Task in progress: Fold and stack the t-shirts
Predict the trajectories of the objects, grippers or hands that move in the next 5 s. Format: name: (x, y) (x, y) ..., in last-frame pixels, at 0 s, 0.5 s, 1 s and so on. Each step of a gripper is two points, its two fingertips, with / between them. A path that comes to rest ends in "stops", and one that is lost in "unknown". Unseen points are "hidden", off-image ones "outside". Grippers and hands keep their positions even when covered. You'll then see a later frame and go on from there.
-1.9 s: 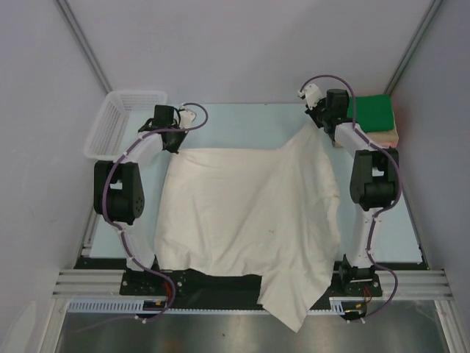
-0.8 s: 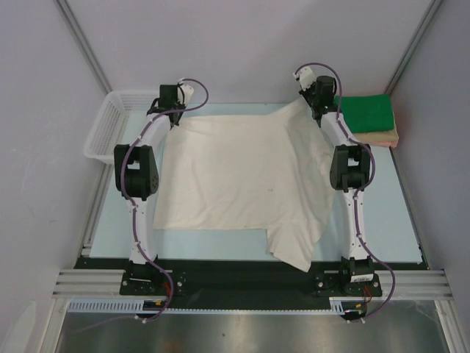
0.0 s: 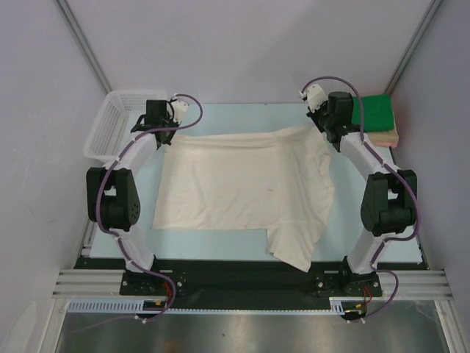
robot's left gripper: (166, 135)/(166, 135) (165, 155)/(165, 155) (163, 156)/(166, 158) (162, 152)/(166, 154) (171, 166)/(175, 168) (172, 167)/(175, 169) (172, 169)/(175, 171) (170, 169)/(174, 171) (168, 171)/(172, 173) stops
robot's right gripper: (319, 116)/(319, 116) (323, 153)/(323, 153) (310, 161)/(318, 154) (293, 166)/(299, 159) (288, 165)/(294, 159) (289, 162)/(289, 162) (286, 168)/(286, 168) (287, 165)/(292, 159) (287, 162)/(292, 157) (288, 166)/(290, 164) (287, 166)/(287, 166)

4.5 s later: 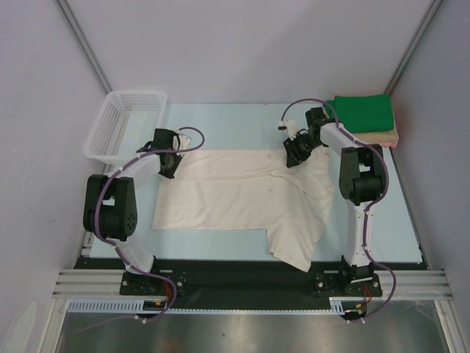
cream t-shirt: (251, 196) (251, 196) (251, 196) (251, 196) (251, 196) (251, 195) (252, 193) (252, 192) (250, 187) (248, 179) (248, 177)
robot's left gripper: (167, 172)/(170, 175) (167, 172)/(171, 174) (167, 170)/(171, 172) (173, 154)/(177, 156) (173, 156)/(176, 157) (172, 154)/(175, 156) (168, 147)/(172, 149) (169, 147)/(170, 147) (170, 144)/(170, 144) (169, 135)/(169, 135) (167, 121)/(178, 127)
robot's right gripper: (288, 166)/(291, 163) (288, 166)/(288, 166) (275, 196)/(277, 192) (302, 159)/(307, 155) (320, 151)/(326, 149) (324, 152)/(324, 152) (322, 146)/(322, 146) (322, 146)/(322, 146) (322, 145)/(322, 145) (318, 132)/(318, 132) (319, 134)/(328, 129)

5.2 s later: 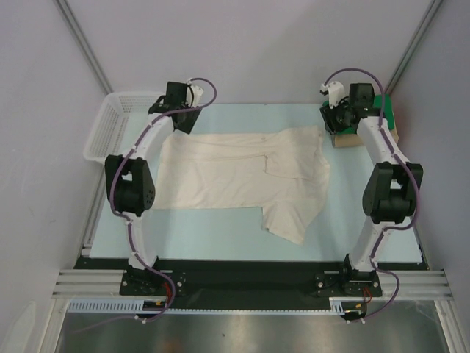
robot's left gripper: (173, 121)/(187, 128) (171, 158)/(183, 164) (164, 161)/(176, 167) (162, 161)/(174, 167) (161, 162)/(173, 168) (164, 186)/(174, 190) (163, 184)/(174, 189) (160, 173)/(177, 182) (157, 196)/(177, 206) (151, 196)/(173, 203) (151, 196)/(172, 203)
robot's right gripper: (325, 129)/(334, 123) (310, 173)/(315, 167) (310, 180)/(314, 176) (313, 179)/(313, 179) (316, 180)/(320, 177) (324, 179)/(328, 177) (333, 171)/(336, 170) (337, 167)/(342, 163) (319, 236)/(319, 229) (310, 243)/(309, 237) (304, 243)/(303, 241)

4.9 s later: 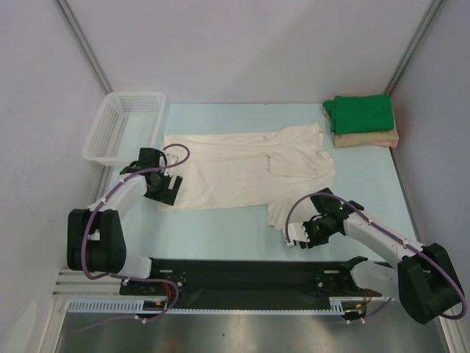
cream t-shirt: (252, 174) (252, 173) (251, 173) (251, 173) (249, 170) (248, 164) (248, 160) (249, 157) stops
robot's left gripper: (151, 196)/(172, 203) (150, 197)/(169, 205) (152, 202)/(163, 210) (160, 209)/(161, 210) (159, 208)/(159, 208) (160, 191)/(160, 191) (160, 182)/(160, 182) (159, 169)/(159, 169) (159, 156)/(161, 157) (162, 164)/(169, 167) (168, 177)/(172, 180)
robot's right gripper: (306, 244)/(303, 239) (302, 230)/(302, 230) (297, 217)/(297, 217) (296, 216)/(296, 216) (301, 204)/(301, 204) (310, 170)/(310, 170) (318, 147)/(318, 147) (315, 136)/(315, 136) (307, 116)/(308, 114) (305, 138)/(311, 131) (291, 157)/(296, 150)

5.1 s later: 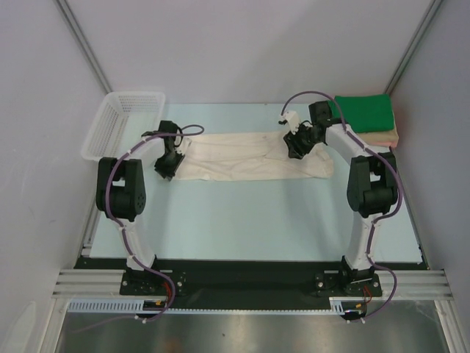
robot's right gripper: (289, 157)/(294, 149) (282, 162)/(287, 153) (284, 157)/(285, 154) (278, 144)/(278, 144) (270, 138)/(273, 130) (299, 143)/(305, 137) (312, 153)/(319, 147) (314, 162)/(321, 158) (314, 167)/(314, 167) (324, 157)/(324, 157) (323, 150)/(330, 146)

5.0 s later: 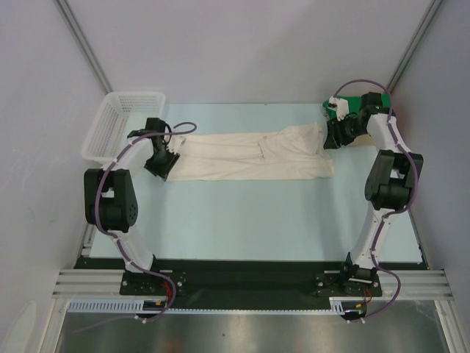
cream t-shirt: (248, 155) (248, 155) (248, 155) (248, 155) (248, 155) (248, 160) (245, 172) (244, 174) (241, 176) (238, 178) (246, 179)
robot's left gripper: (158, 176)/(166, 180) (162, 178)/(167, 183) (163, 176)/(168, 181) (163, 180)/(167, 183) (163, 180)/(164, 180) (163, 193)/(163, 193) (167, 226)/(167, 226) (172, 232)/(172, 232) (181, 236)/(181, 236) (225, 246)/(225, 246) (260, 249)/(260, 249)
robot's right gripper: (324, 147)/(331, 143) (314, 144)/(321, 138) (316, 151)/(323, 145) (316, 151)/(323, 145) (315, 153)/(323, 147) (315, 151)/(322, 145) (298, 150)/(305, 145) (291, 150)/(297, 145) (279, 139)/(286, 134) (264, 125)/(273, 117) (259, 122)/(269, 112)

